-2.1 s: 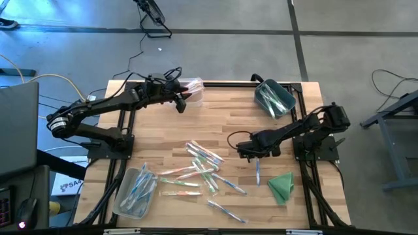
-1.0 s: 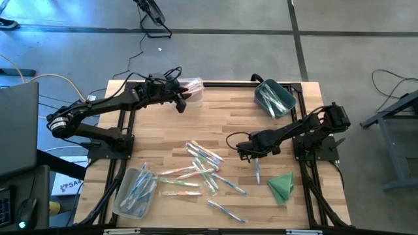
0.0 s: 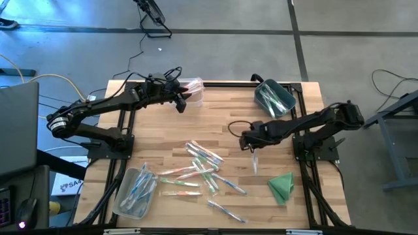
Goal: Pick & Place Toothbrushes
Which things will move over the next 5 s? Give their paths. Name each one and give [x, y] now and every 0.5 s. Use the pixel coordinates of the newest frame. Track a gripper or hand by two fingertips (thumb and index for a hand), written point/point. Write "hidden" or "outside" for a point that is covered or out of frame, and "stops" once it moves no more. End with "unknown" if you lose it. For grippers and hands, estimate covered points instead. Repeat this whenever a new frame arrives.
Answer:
wrapped blue toothbrush: [255, 160] [253, 148] [252, 138] [248, 126] [244, 116] [240, 109] [236, 101] [231, 97] [228, 98] [226, 99] [224, 100]
robot's left gripper: [188, 89]/[191, 94] [188, 89]/[191, 93] [188, 89]/[191, 93] [188, 85]/[191, 89] [188, 84]/[192, 88] [189, 82]/[192, 86] [193, 79]/[196, 82] [198, 82]/[201, 85] [199, 82]/[201, 86] [202, 90]/[202, 94] [208, 97]/[209, 104]
robot's right gripper: [253, 143]/[254, 142] [252, 130]/[252, 130] [249, 121]/[250, 121] [245, 110]/[245, 110] [242, 103]/[242, 103] [240, 97]/[240, 97] [235, 89]/[235, 89] [231, 84]/[231, 84] [229, 84]/[229, 84] [226, 88]/[226, 87] [224, 89]/[224, 89]

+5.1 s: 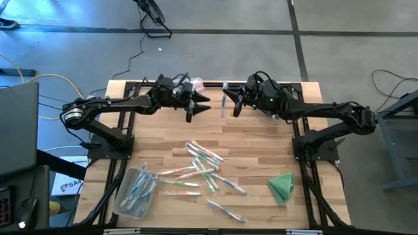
wrapped blue toothbrush: [223, 100] [223, 101] [223, 101] [223, 101] [223, 101] [223, 101] [223, 101] [223, 101] [213, 96] [188, 111] [158, 138]
robot's left gripper: [210, 100]/[210, 107] [217, 103]/[217, 109] [227, 102]/[227, 108] [228, 103]/[227, 106] [228, 103]/[228, 104] [228, 104]/[228, 104] [228, 104]/[228, 104] [228, 104]/[228, 104] [218, 96]/[218, 96] [194, 111]/[194, 112] [159, 141]/[160, 141]
robot's right gripper: [223, 90]/[223, 89] [223, 91]/[223, 91] [223, 91]/[223, 91] [223, 91]/[223, 91] [223, 91]/[223, 91] [221, 94]/[223, 91] [227, 95]/[231, 86] [246, 91]/[250, 82] [250, 91]/[255, 85] [249, 87]/[255, 81] [241, 83]/[248, 78]

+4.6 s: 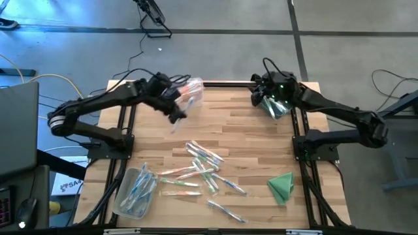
wrapped blue toothbrush: [183, 115] [152, 144] [147, 163] [141, 181] hidden hidden [140, 192] stops
robot's left gripper: [186, 116]/[187, 116] [155, 145]/[156, 146] [148, 163]/[148, 163] [142, 183]/[143, 184] [138, 190]/[139, 190] [136, 189]/[142, 193] [131, 184]/[138, 188] [144, 159]/[151, 162] [165, 136]/[169, 139] [178, 130]/[179, 131] [187, 121]/[188, 122]
robot's right gripper: [248, 87]/[254, 82] [240, 83]/[246, 78] [238, 84]/[245, 79] [237, 86]/[243, 81] [237, 86]/[243, 81] [237, 87]/[242, 82] [237, 87]/[242, 82] [235, 91]/[239, 86] [234, 96]/[237, 90] stops

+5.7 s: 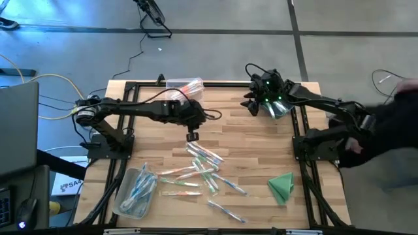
wrapped orange toothbrush: [207, 151] [207, 151] [207, 151] [207, 151] [207, 151] [208, 150] [208, 147] [208, 140] [201, 118] [190, 89] [187, 88]
hand on the left: [347, 145]/[346, 149] [341, 125]/[340, 129] [334, 105]/[333, 109] [342, 84]/[342, 88] [352, 63]/[352, 68] [351, 46]/[348, 51] [366, 32]/[365, 38] [363, 15]/[362, 20] [406, 14]/[406, 18] outside outside
robot's left gripper: [202, 121]/[202, 123] [204, 118]/[204, 121] [203, 113]/[204, 118] [204, 133]/[204, 138] [197, 139]/[196, 144] [195, 140]/[194, 145] [195, 142]/[195, 144] [193, 143]/[193, 143] [189, 119]/[189, 119] [176, 94]/[176, 94] [172, 93]/[172, 93]

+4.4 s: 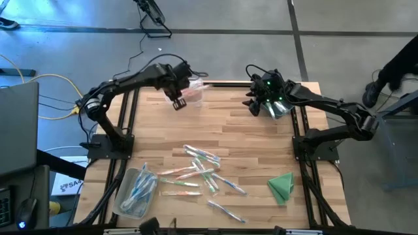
robot's left gripper: [177, 96]/[177, 96] [172, 92]/[172, 92] [171, 96]/[171, 96] [170, 92]/[174, 96] [174, 87]/[178, 91] [187, 103]/[190, 109] [189, 120]/[191, 127] [185, 139]/[186, 146] [183, 147]/[184, 154] [178, 155]/[179, 162] [179, 159]/[180, 166]
robot's right gripper: [242, 103]/[245, 96] [244, 101]/[248, 94] [244, 101]/[248, 95] [244, 100]/[248, 93] [245, 99]/[249, 93] [240, 93]/[243, 86] [239, 96]/[242, 89] [237, 100]/[239, 93] stops

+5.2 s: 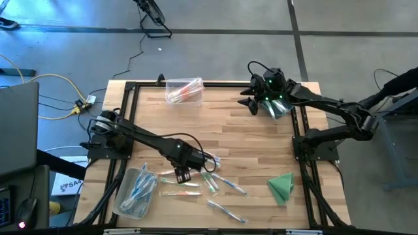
wrapped orange toothbrush: [177, 170] [177, 170] [177, 170] [177, 170] [177, 170] [176, 169] [175, 142] [178, 96] [179, 79] [181, 82] [183, 86]
robot's left gripper: [180, 161]/[182, 168] [184, 165]/[186, 172] [182, 166]/[184, 172] [182, 166]/[184, 172] [182, 166]/[184, 172] [181, 168]/[181, 169] [179, 145]/[179, 145] [185, 94]/[185, 94] [184, 68]/[185, 68] [187, 77]/[187, 78] [185, 78]/[187, 81]

